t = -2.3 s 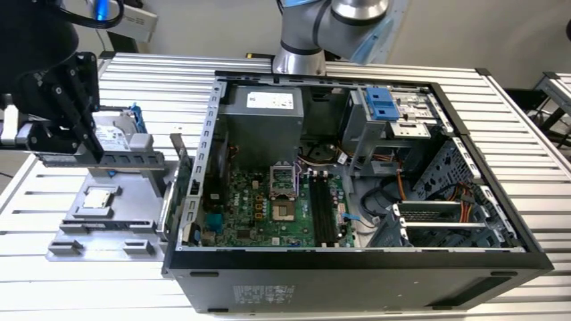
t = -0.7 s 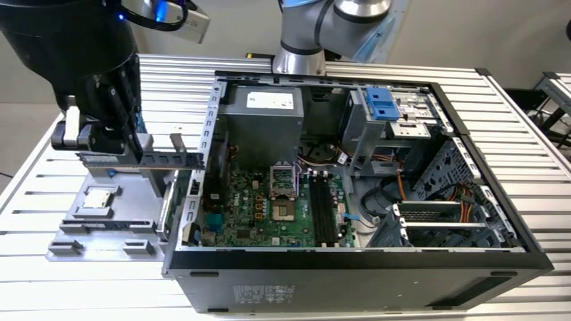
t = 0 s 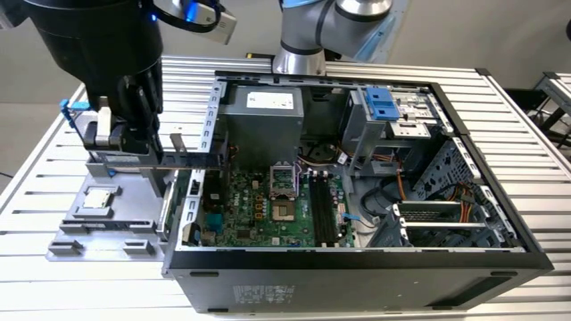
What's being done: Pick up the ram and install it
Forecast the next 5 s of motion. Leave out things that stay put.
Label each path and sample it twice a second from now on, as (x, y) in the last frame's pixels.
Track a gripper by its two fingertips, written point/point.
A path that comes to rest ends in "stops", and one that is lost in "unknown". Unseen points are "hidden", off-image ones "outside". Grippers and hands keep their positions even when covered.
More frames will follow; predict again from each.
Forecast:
RAM stick: (161, 160) (172, 160) (185, 160) (196, 160) (217, 160) (236, 160) (253, 160) (269, 160) (285, 160) (300, 160) (314, 160)
gripper: (152, 158)/(152, 158) (166, 158)/(166, 158) (179, 159)/(179, 159) (194, 159)/(194, 159) (210, 159)/(210, 159) (227, 159)/(227, 159) (244, 159)/(244, 159) (261, 159)/(261, 159) (278, 159)/(278, 159) (293, 160)/(293, 160) (306, 160)/(306, 160)

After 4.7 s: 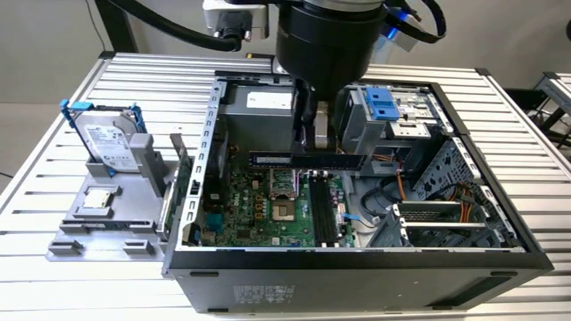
RAM stick: (306, 160) (319, 160) (333, 160) (347, 160) (359, 161) (371, 161) (375, 161) (374, 156) (374, 150) (374, 142) (374, 137)
gripper: (298, 160)/(298, 160) (311, 160)/(311, 160) (324, 160)/(324, 160) (338, 160)/(338, 160) (350, 160)/(350, 160) (363, 160)/(363, 160) (366, 160)/(366, 160) (366, 157)/(366, 157) (366, 149)/(366, 149) (366, 142)/(366, 142) (366, 136)/(366, 136)

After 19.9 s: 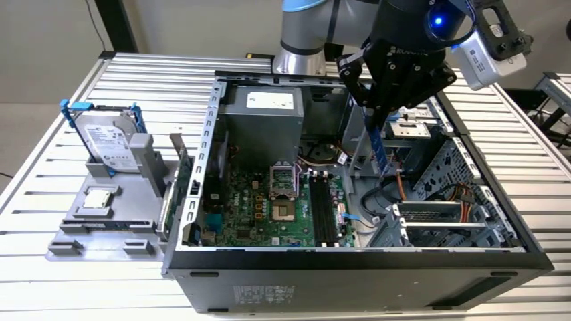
RAM stick: (376, 137) (375, 138) (375, 139) (375, 142) (375, 143) (375, 144) (375, 144) (374, 145) (373, 149) (371, 154) (369, 160)
gripper: (372, 127)/(372, 127) (372, 127)/(372, 127) (372, 129)/(372, 129) (373, 131)/(373, 131) (372, 133)/(372, 133) (372, 133)/(372, 133) (372, 134)/(372, 134) (372, 134)/(372, 134) (371, 137)/(371, 137) (369, 141)/(369, 141) (367, 145)/(367, 145)

